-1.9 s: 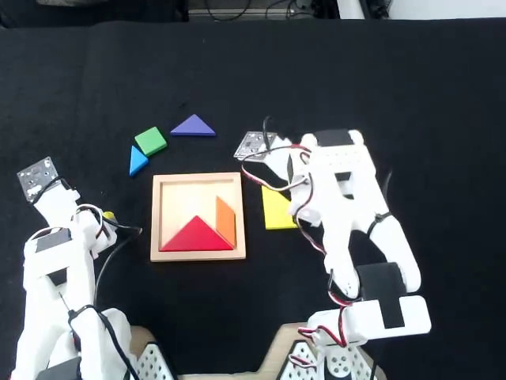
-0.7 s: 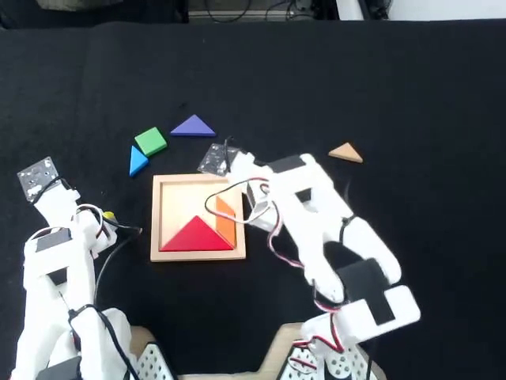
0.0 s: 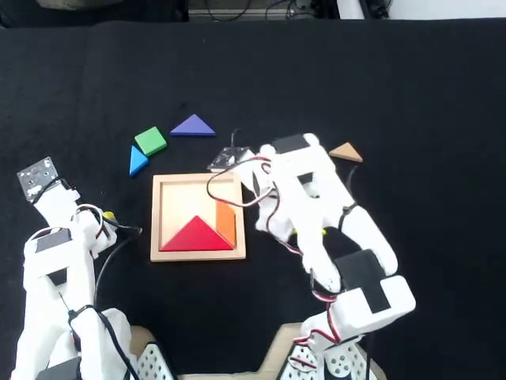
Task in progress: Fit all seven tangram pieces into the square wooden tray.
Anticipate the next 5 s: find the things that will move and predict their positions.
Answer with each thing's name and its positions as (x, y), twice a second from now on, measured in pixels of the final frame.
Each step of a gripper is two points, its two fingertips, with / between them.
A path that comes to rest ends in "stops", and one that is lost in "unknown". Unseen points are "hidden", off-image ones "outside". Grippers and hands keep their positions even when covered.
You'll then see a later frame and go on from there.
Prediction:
right gripper: (295, 220)/(301, 217) (286, 201)/(293, 198) (283, 217)/(289, 214) (276, 224)/(282, 221) (275, 225)/(281, 222) (276, 221)/(282, 218) (277, 218)/(285, 214) (279, 216)/(289, 209) (279, 214)/(293, 204) (280, 213)/(298, 198) (278, 211)/(299, 195)

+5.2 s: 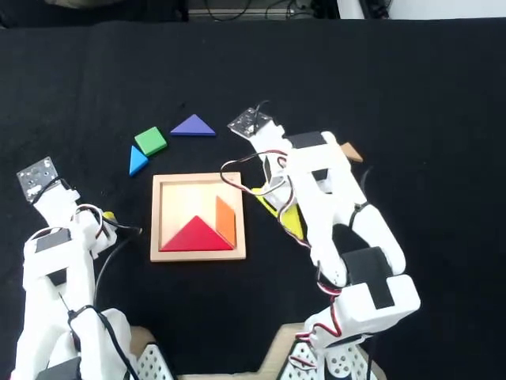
large yellow triangle: (285, 206) (289, 206) (221, 184) (180, 197) (177, 200) (175, 208) (172, 216) (172, 217) (170, 219) stops
right gripper: (277, 211)/(298, 194) (281, 211)/(299, 195) (211, 192)/(231, 178) (169, 203)/(192, 195) (165, 202)/(190, 200) (163, 207)/(188, 205) (168, 203)/(195, 199) (195, 187)/(217, 180) (187, 203)/(205, 193) (182, 209)/(198, 199) (185, 207)/(202, 196)

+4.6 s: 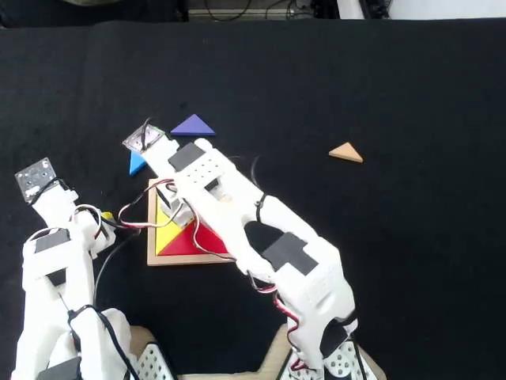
purple triangle: (193, 127) (193, 127) (193, 127) (193, 127) (193, 127) (193, 129) (191, 136) (189, 144) (182, 158) stops
left gripper: (106, 218)/(111, 215) (106, 218)/(111, 215) (106, 218)/(111, 215) (110, 216)/(115, 212) (137, 189)/(142, 185) (180, 127)/(185, 123) (191, 131)/(197, 127) (199, 132)/(206, 127) (196, 119)/(202, 114) (187, 125)/(194, 117) (158, 173)/(175, 158)
right gripper: (181, 210)/(198, 199) (186, 206)/(203, 196) (196, 198)/(213, 188) (264, 141)/(283, 135) (313, 165)/(332, 162) (333, 184)/(352, 183) stops

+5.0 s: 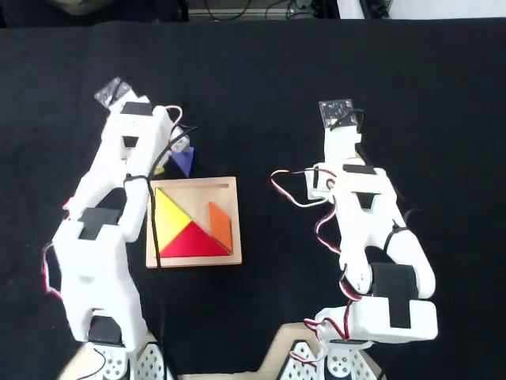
purple triangle: (182, 158) (184, 156) (185, 156) (185, 156) (185, 156) (185, 156) (185, 156) (183, 158) (181, 160) (190, 166) (204, 176)
left gripper: (158, 173)/(175, 158) (171, 166)/(191, 148) (175, 168)/(195, 148) (174, 171)/(193, 149) (174, 169)/(192, 148) (173, 168)/(190, 147) (173, 168)/(188, 147) (172, 166)/(188, 147) (171, 166)/(188, 147) (180, 172)/(197, 154) (193, 180)/(212, 164)

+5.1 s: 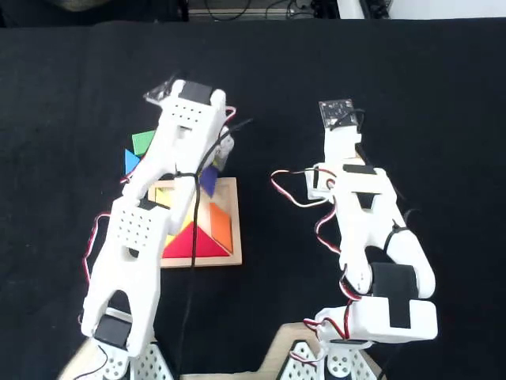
purple triangle: (207, 178) (206, 203) (210, 204) (215, 196) (218, 198) (221, 205) (242, 179) (247, 173) stops
left gripper: (196, 182)/(215, 166) (193, 205)/(215, 190) (197, 208)/(218, 191) (203, 200)/(222, 183) (207, 201)/(224, 185) (210, 207)/(227, 192) (210, 207)/(247, 165) (201, 198)/(245, 148) (146, 167)/(159, 153) (131, 203)/(136, 200) (120, 232)/(125, 227)
right gripper: (334, 181)/(353, 180) (334, 181)/(353, 180) (334, 181)/(353, 180) (334, 181)/(353, 180) (334, 181)/(353, 180) (334, 181)/(353, 180) (334, 181)/(353, 180) (334, 181)/(353, 180) (325, 167)/(344, 165) (273, 175)/(287, 162) (250, 178)/(261, 161)

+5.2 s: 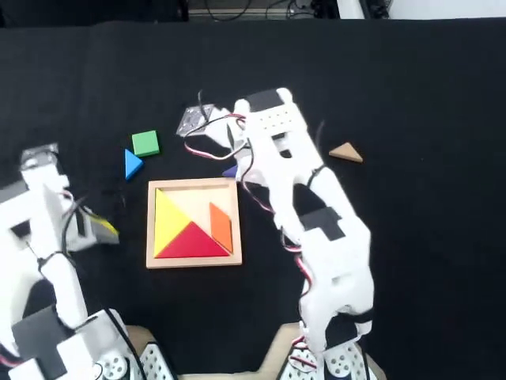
purple triangle: (247, 173) (246, 172) (244, 170) (242, 166) (228, 157) (198, 161) (177, 184) hidden hidden hidden hidden
left gripper: (115, 241)/(119, 235) (116, 244)/(120, 239) (117, 247)/(121, 242) (117, 249)/(121, 245) (117, 249)/(121, 245) (117, 249)/(121, 245) (112, 249)/(116, 244) (90, 249)/(93, 244) (71, 248)/(74, 243) (68, 247)/(71, 241) (66, 245)/(70, 240)
right gripper: (245, 179)/(255, 161) (245, 178)/(255, 160) (244, 178)/(254, 160) (242, 175)/(251, 157) (230, 164)/(240, 146) (211, 169)/(222, 152) (207, 189)/(224, 176) (196, 196)/(207, 179) (187, 201)/(194, 181) (185, 200)/(191, 180) (184, 199)/(188, 179)

